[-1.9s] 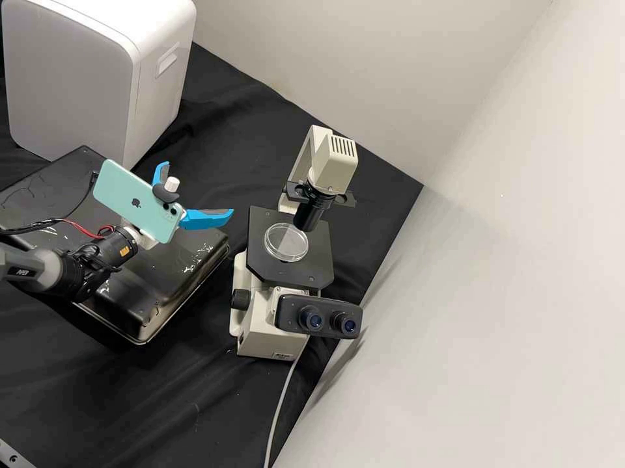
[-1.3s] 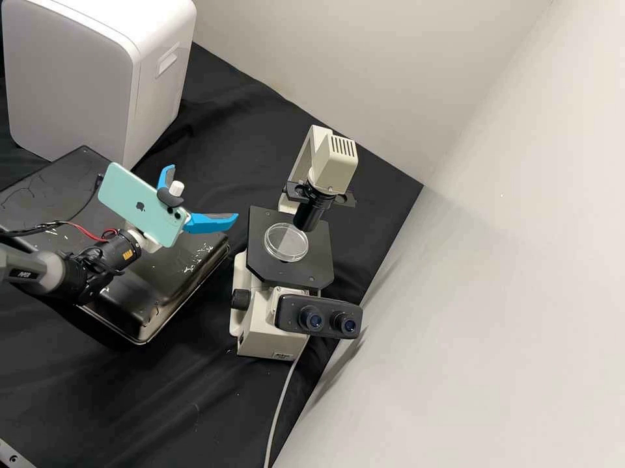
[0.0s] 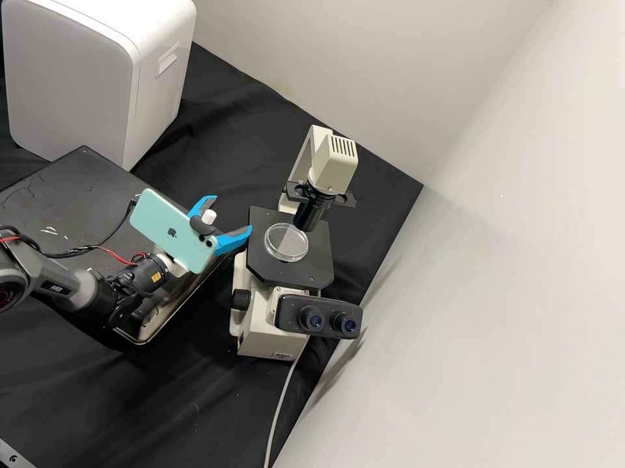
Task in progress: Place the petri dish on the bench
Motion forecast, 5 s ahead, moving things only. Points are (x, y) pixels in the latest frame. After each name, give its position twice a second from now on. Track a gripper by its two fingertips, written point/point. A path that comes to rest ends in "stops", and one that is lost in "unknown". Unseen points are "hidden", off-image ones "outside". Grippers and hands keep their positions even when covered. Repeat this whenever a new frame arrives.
blue two-finger gripper: (216, 196)/(252, 226) (196, 163)/(258, 212) (208, 177)/(269, 232) (224, 195)/(279, 252) (241, 205)/(293, 261) (252, 202)/(305, 259) (262, 205)/(314, 261) (268, 207)/(319, 263) (269, 207)/(320, 263) (271, 207)/(321, 262) (276, 209)/(319, 257)

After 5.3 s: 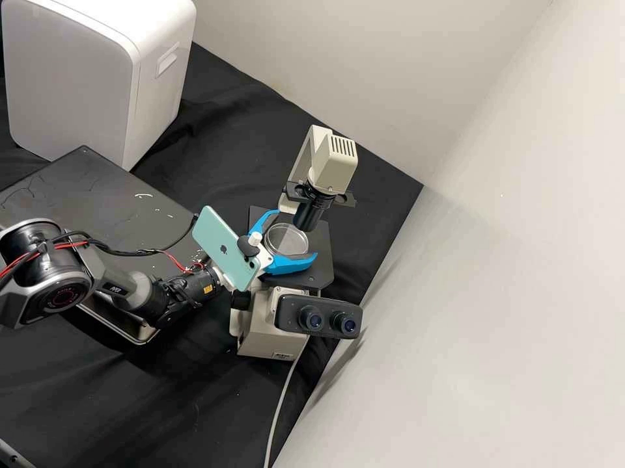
clear petri dish: (287, 242) (288, 243) (288, 242) (280, 240) (271, 238) (262, 237) (255, 236) (241, 234) (213, 225) (186, 215) (180, 215)
blue two-finger gripper: (279, 211)/(317, 253) (283, 213)/(315, 251) (283, 213)/(315, 251) (275, 211)/(308, 249) (266, 209)/(300, 246) (258, 207)/(292, 245) (251, 207)/(285, 245) (235, 204)/(271, 243) (205, 194)/(244, 229) (175, 185)/(217, 216) (168, 185)/(211, 216)

